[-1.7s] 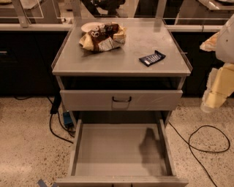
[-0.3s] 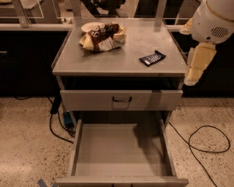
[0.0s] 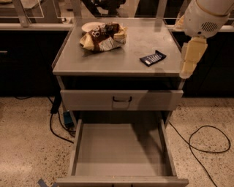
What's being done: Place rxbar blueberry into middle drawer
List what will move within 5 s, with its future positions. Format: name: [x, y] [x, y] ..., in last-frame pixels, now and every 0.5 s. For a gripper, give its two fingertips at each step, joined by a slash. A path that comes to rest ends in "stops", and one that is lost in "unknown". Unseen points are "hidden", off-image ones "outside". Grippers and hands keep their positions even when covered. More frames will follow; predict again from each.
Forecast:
robot gripper with yellow fingers: [184, 76]/[174, 28] [179, 70]/[168, 27] [175, 68]/[164, 26] [172, 66]/[161, 27] [170, 62]/[157, 26] [166, 61]/[154, 24] [163, 63]/[151, 28] [158, 66]/[147, 32] [157, 68]/[146, 35] [156, 70]/[146, 38] [156, 71]/[145, 40]

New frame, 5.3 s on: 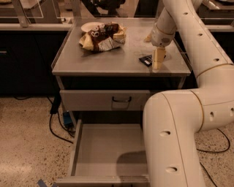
robot gripper with yellow fingers: [155, 71]/[144, 41] [157, 73]/[147, 44] [157, 75]/[148, 48] [157, 75]/[147, 50] [157, 75]/[146, 51] [156, 74]/[147, 46] [156, 73]/[147, 41] [156, 70]/[147, 38] [154, 69]/[147, 40] [152, 64]/[147, 46] [154, 69]/[147, 41]

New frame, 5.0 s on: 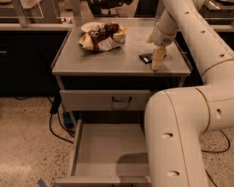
robot gripper with yellow fingers: [154, 69]/[147, 41] [156, 70]/[147, 38] [157, 71]/[149, 39] [153, 72]/[148, 41] [151, 75]/[146, 45] [151, 73]/[146, 43] [151, 71]/[146, 38] [150, 70]/[146, 41] [148, 68]/[144, 49] [146, 61]/[144, 53] [146, 60]/[144, 53]

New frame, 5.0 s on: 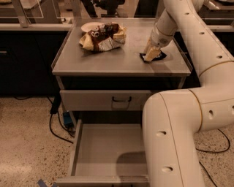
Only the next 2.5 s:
robot gripper with yellow fingers: [146, 60]/[144, 53] [146, 56]/[144, 50] [148, 45]/[146, 43] [149, 36]/[146, 34] stops

